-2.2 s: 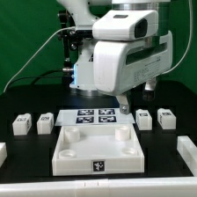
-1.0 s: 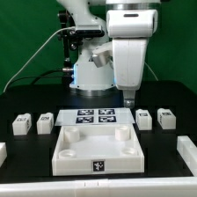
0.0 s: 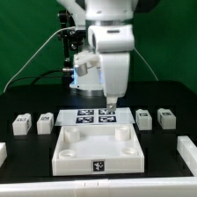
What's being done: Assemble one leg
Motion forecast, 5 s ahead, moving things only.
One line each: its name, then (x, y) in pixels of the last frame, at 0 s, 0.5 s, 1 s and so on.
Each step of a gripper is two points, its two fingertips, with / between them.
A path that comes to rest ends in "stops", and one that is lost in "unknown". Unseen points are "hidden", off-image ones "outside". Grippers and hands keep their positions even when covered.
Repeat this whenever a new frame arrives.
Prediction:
white square tabletop: (98, 149) (98, 149) (98, 149) (99, 150) (100, 150) (119, 156) (137, 161) (145, 160) stops
gripper: (109, 110)/(105, 99) (97, 133)/(94, 119) (95, 134)/(94, 124) (94, 129)/(94, 128) (94, 129)/(94, 128) (112, 133)/(112, 132) (129, 139)/(128, 138) (135, 139)/(135, 137) (135, 143)/(133, 134) (136, 147)/(132, 130) (135, 146)/(132, 129)

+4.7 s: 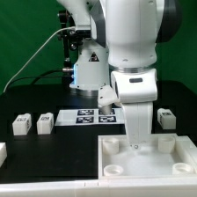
gripper: (136, 148)/(132, 130) (137, 135)/(135, 119) (152, 118)/(160, 104) (152, 112)/(175, 104) (168, 114)/(195, 108) (162, 109)/(189, 104) (163, 109)/(190, 104) (160, 114)/(185, 109) (159, 117)/(183, 112) (162, 117)/(179, 113) (165, 116)/(176, 114)

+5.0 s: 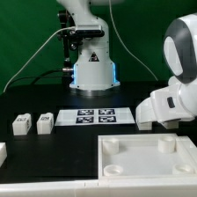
white table leg with markers: (168, 119) (167, 110) (166, 102) (153, 75) (154, 80) (159, 84) (170, 90) (177, 105) (183, 122) (184, 129) (183, 132)
gripper: (165, 116)/(176, 114) (165, 116)/(176, 114) (163, 97)/(175, 94) (146, 68)/(159, 64) (143, 68)/(158, 66) (152, 73)/(168, 70) (160, 78)/(175, 75) (164, 92)/(180, 90) (169, 111)/(185, 107) (167, 116)/(184, 112) (169, 117)/(186, 114)

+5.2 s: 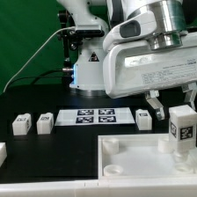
white table leg with markers: (183, 132) (181, 141) (184, 147) (185, 149) stops
gripper: (169, 118)/(185, 114) (167, 127)/(183, 124) (170, 133)/(186, 129) (175, 133)/(191, 130) (166, 135)/(194, 130) (162, 136)/outside (162, 124)/outside (170, 118)/outside (169, 122)/outside (164, 121)/outside (161, 132)/outside

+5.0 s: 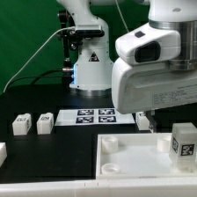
white table leg with markers: (184, 150) (184, 150) (184, 150) (184, 150) (188, 151) (188, 151) (187, 151) (187, 151) (185, 151) (188, 151) (186, 151)
gripper: (161, 132)/outside (165, 133)/outside (174, 129)/(193, 130) (181, 128)/outside (193, 129)/outside (176, 129)/outside (168, 135)/outside (166, 142)/outside (177, 140)/(195, 143) (186, 137)/(195, 145) (185, 136)/outside

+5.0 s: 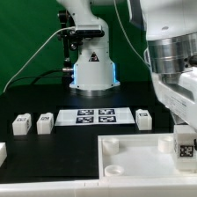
gripper: (185, 136)/outside (173, 137)/outside (178, 139)/outside (181, 138)/outside (187, 136)/(195, 145) (178, 134)/outside (169, 139)/outside (168, 143)/outside (177, 140)/outside (180, 138)/(193, 144) (182, 138)/(187, 146)

